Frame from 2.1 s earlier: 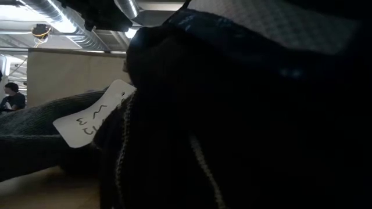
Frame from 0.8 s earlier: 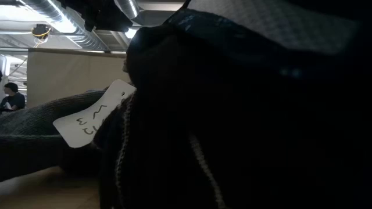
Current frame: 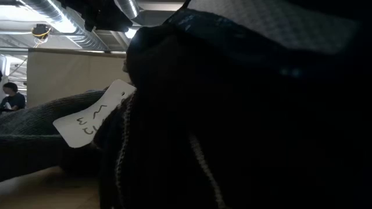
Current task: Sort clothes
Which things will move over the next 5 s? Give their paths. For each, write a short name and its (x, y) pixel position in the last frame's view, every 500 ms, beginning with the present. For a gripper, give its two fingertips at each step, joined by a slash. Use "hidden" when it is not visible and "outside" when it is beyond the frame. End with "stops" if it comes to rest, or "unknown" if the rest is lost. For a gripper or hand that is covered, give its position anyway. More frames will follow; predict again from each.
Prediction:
white and navy patterned sock: (264, 35) (233, 16) (211, 7) (196, 5) hidden hidden hidden hidden hidden hidden hidden
robot's right gripper: (282, 2)/(262, 23) (268, 76)/(249, 83) (258, 119)/(249, 117) (245, 97)/(244, 97) (242, 36)/(242, 36) outside outside outside outside outside (257, 45)/(257, 45)

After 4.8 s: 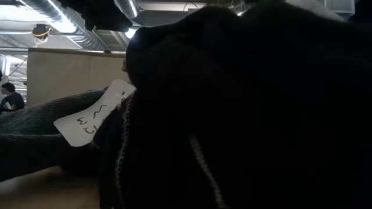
robot's right gripper: (254, 27)/(254, 27) (256, 73)/(256, 73) (256, 109)/(257, 109) (255, 111)/(258, 111) (258, 73)/(263, 73) (252, 33)/(255, 39) (230, 24)/(223, 33) (213, 86)/(205, 89) (208, 129)/(202, 126) (207, 132)/(206, 131) (209, 56)/(209, 56)

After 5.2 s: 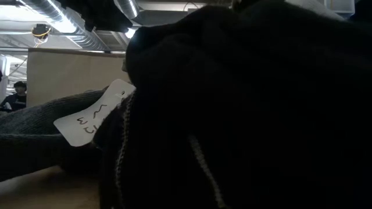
robot's right gripper: (216, 29)/(216, 29) (235, 10)/(236, 10) (257, 50)/(257, 50) (256, 70)/(257, 70) (256, 54)/(262, 53) (232, 25)/(230, 34) (232, 20)/(220, 34) (208, 53)/(193, 71) (200, 104)/(191, 111) (204, 68)/(203, 69) (235, 11)/(235, 11)

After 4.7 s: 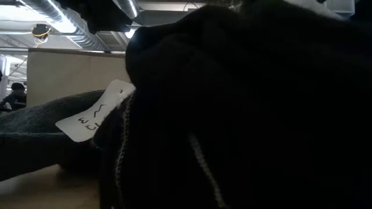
white handwritten paper tag: (98, 114) (98, 114) (98, 114) (98, 114) (98, 114) (98, 114) (98, 114) (98, 114) (99, 115) (100, 117) (128, 81)
robot's left gripper: (130, 30)/(132, 24) (130, 30)/(132, 23) (130, 29)/(132, 23) (130, 30)/(132, 23) (130, 30)/(132, 24) outside outside (131, 46)/(120, 26) (118, 106)/(101, 92) (119, 112)/(115, 110) (152, 38)/(152, 38)
robot's right gripper: (215, 45)/(215, 46) (251, 2)/(251, 1) (268, 5)/(268, 5) (261, 50)/(262, 50) (257, 75)/(262, 73) (253, 22)/(257, 27) outside/(252, 11) outside/(239, 18) (241, 21)/(233, 34) (236, 22)/(230, 34) outside/(213, 16)

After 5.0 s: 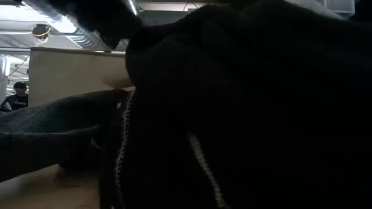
white handwritten paper tag: (128, 81) (145, 88) hidden hidden hidden hidden hidden hidden hidden hidden hidden
gray ribbed sock: (57, 132) (57, 132) (57, 132) (57, 132) (57, 132) (57, 132) (57, 132) (57, 132) (57, 132) (57, 135) (65, 122)
robot's left gripper: (152, 38)/(152, 38) (160, 37)/(160, 36) (159, 31)/(159, 31) (143, 44)/(139, 37) (128, 39)/(122, 33) (117, 26)/(111, 16) (114, 33)/(108, 23) stops
robot's right gripper: outside/(213, 16) (168, 32)/(171, 46) (163, 37)/(163, 37) (196, 5)/(197, 6) (248, 10)/(249, 10) (258, 37)/(261, 37) (257, 34)/(264, 40) outside/(214, 18) (167, 15)/(163, 42) (124, 83)/(122, 106) (125, 102)/(124, 103)

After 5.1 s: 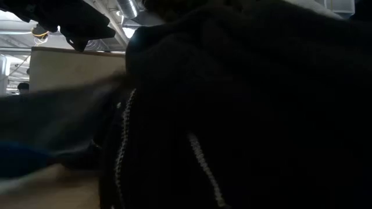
dark sock with purple toe: (87, 154) (87, 154) (87, 154) (87, 154) (87, 154) (87, 154) (87, 154) (86, 154) (85, 154) (94, 152) (108, 151)
dark sock with teal patch: hidden hidden hidden hidden hidden hidden hidden hidden (120, 124) (124, 99) (173, 33)
robot's right gripper: (129, 83)/(129, 86) (188, 14)/(188, 14) (244, 2)/(244, 2) (256, 32)/(257, 31) (257, 45)/(263, 45) (242, 23)/(247, 31) (207, 12)/(205, 29) (169, 29)/(159, 58) (170, 90)/(158, 107) (164, 100)/(163, 101) outside/(188, 1)

